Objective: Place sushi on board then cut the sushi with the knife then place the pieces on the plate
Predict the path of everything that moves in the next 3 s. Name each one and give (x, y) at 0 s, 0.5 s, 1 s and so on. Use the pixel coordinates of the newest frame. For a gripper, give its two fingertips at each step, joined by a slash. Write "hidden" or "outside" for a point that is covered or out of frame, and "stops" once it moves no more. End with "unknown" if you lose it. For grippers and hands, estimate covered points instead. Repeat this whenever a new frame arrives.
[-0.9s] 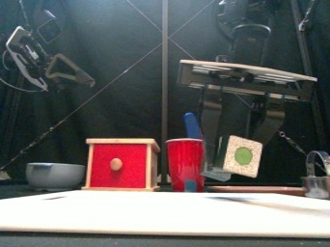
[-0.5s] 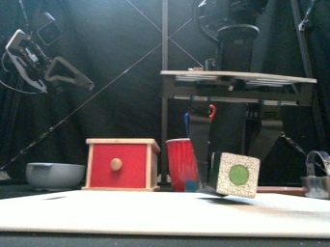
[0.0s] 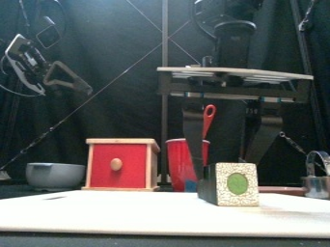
left gripper: (91, 91)/(88, 94) (91, 92)/(88, 94) (92, 94)/(89, 96) (93, 96)/(90, 98) (93, 98)/(90, 101) (90, 102)/(87, 104) (89, 104)/(86, 107)
right gripper: (202, 192)/(238, 192) (223, 108)/(255, 113) (218, 100)/(236, 102) (213, 91)/(217, 90) (208, 110)/(208, 107) (203, 123)/(203, 123) (200, 131)/(199, 132)

